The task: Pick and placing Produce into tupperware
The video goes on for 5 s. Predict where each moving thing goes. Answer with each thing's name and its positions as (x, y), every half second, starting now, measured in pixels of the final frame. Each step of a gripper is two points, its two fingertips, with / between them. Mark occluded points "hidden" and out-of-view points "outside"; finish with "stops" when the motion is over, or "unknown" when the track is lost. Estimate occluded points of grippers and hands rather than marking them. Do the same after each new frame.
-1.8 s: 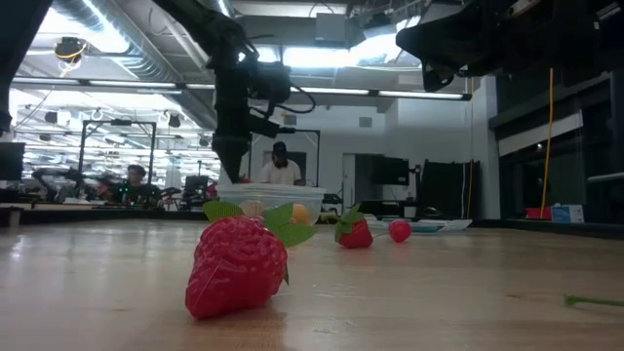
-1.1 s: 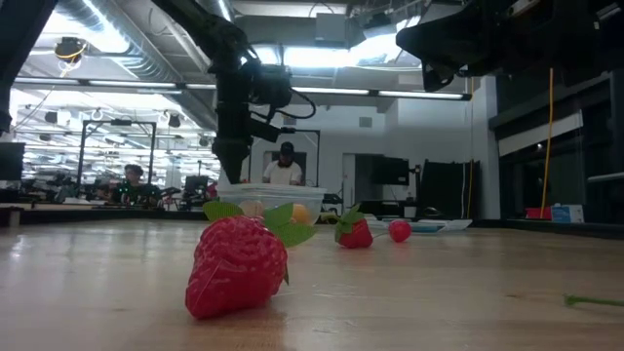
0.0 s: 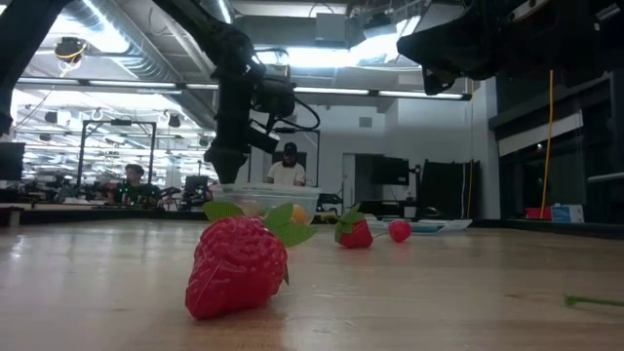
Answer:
robot's left gripper: (228, 193)/(228, 194) (236, 177)/(234, 181) (269, 77)/(268, 76) (229, 58)/(228, 58) (194, 28)/(191, 25) (215, 42)/(209, 37) (226, 68)/(214, 56) (224, 125)/(212, 124) (236, 139)/(224, 141) (244, 154)/(234, 159) (236, 194)/(227, 201)
robot's right gripper: (400, 47)/(398, 49) (400, 47)/(398, 49) (400, 47)/(398, 49) (402, 22)/(399, 24) (409, 15)/(407, 18) (410, 22)/(407, 24) (410, 23)/(407, 26) (410, 26)/(408, 28) (410, 28)/(408, 30) (410, 29)/(408, 31) (411, 35)/(409, 37)

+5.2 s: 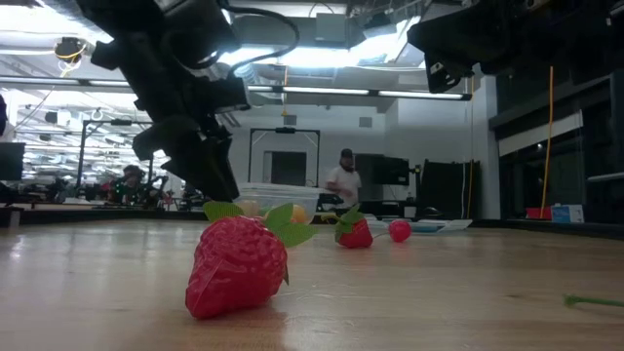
small dark berry: hidden hidden hidden hidden hidden hidden (235, 200) (239, 138) (243, 77) hidden hidden
robot's left gripper: (236, 198)/(229, 205) (235, 201)/(230, 205) (229, 219)/(224, 226) (238, 227)/(234, 234) (238, 227)/(235, 234) (231, 232)/(229, 235) (238, 205)/(236, 206) (245, 103)/(241, 98) (246, 80)/(241, 74) (219, 39)/(209, 29) (228, 42)/(221, 33)

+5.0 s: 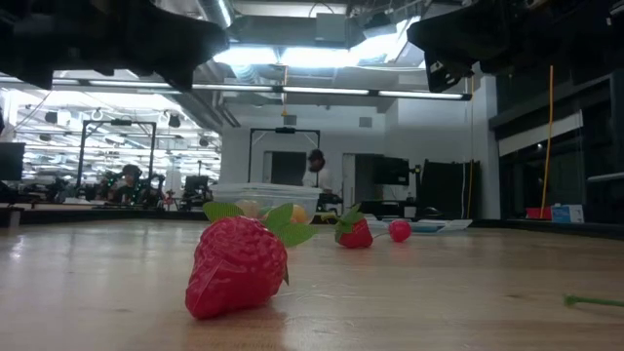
small dark berry: hidden hidden (265, 114) (268, 135) (266, 149) (264, 164) (261, 176) (261, 178) (267, 180) (267, 184) (264, 194)
robot's left gripper: (228, 42)/(221, 33) (240, 55)/(241, 50) (260, 88)/(264, 87) (267, 135)/(271, 137) (269, 147)/(270, 148) (259, 168)/(259, 168) (261, 182)/(260, 180) (260, 181)/(260, 178) (267, 184)/(266, 181) (267, 186)/(267, 183) (260, 196)/(260, 194)
robot's right gripper: (411, 34)/(408, 36) (410, 34)/(408, 37) (410, 35)/(408, 37) (410, 35)/(408, 38) (409, 28)/(407, 30) (409, 28)/(407, 30) (409, 28)/(407, 30) (409, 24)/(406, 26) stops

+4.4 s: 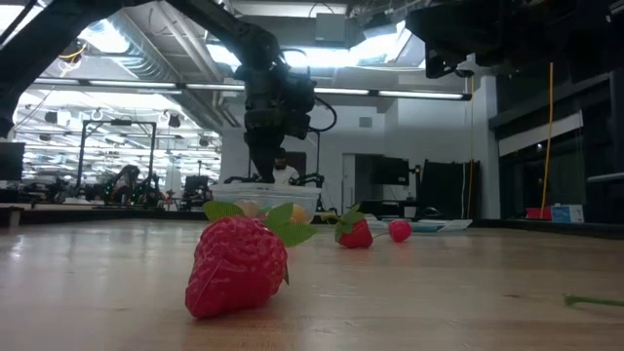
small dark berry: (268, 182) (265, 192) (261, 202) (259, 210) stops
robot's left gripper: (268, 186)/(267, 183) (261, 194)/(261, 192) (260, 198)/(259, 196) (259, 199)/(260, 195) (267, 148)/(270, 140) (259, 63)/(256, 50) (215, 61)/(203, 40) (203, 97)/(192, 80) (188, 99)/(173, 77) (178, 87)/(153, 66) (163, 56)/(116, 39)
robot's right gripper: (409, 22)/(406, 24) (409, 22)/(406, 24) (409, 22)/(406, 24) (409, 22)/(406, 24) (409, 24)/(406, 26) (408, 10)/(405, 12) stops

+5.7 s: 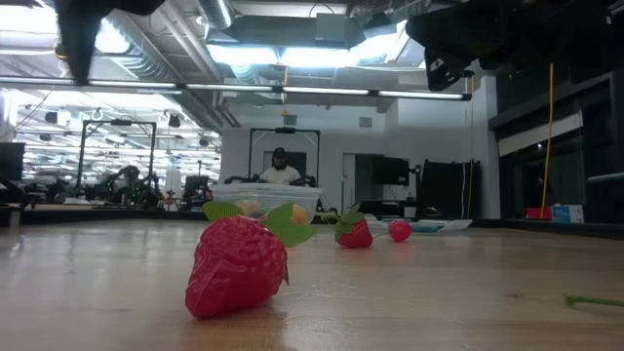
purple grape bunch: hidden hidden hidden hidden hidden hidden hidden (93, 184) (207, 113) (265, 66) (303, 61)
robot's left gripper: (85, 85)/outside (63, 132)/outside outside outside outside outside outside (114, 210)/(70, 205) (243, 96)/(227, 92) outside (322, 60)/(318, 53)

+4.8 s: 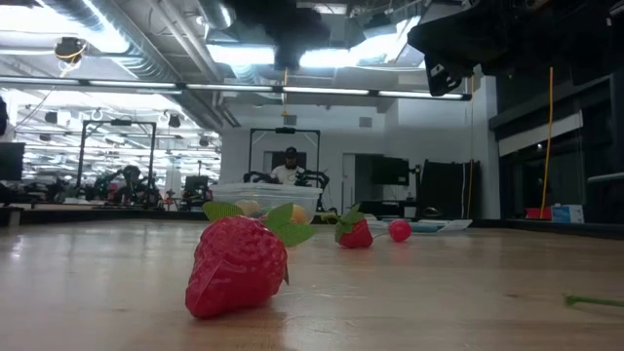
purple grape bunch: (299, 38) (301, 69) (298, 79) (291, 102) (278, 143) (277, 171) (276, 199) (272, 208) (267, 211) stops
robot's left gripper: (321, 37)/(316, 30) (321, 71)/(317, 64) (317, 64)/(312, 57) (312, 95)/(310, 90) (284, 137)/(285, 135) (277, 152)/(279, 152) (285, 183)/(289, 183) (275, 194)/(278, 194) (272, 196)/(276, 197) (268, 197)/(273, 198) (261, 161)/(266, 161)

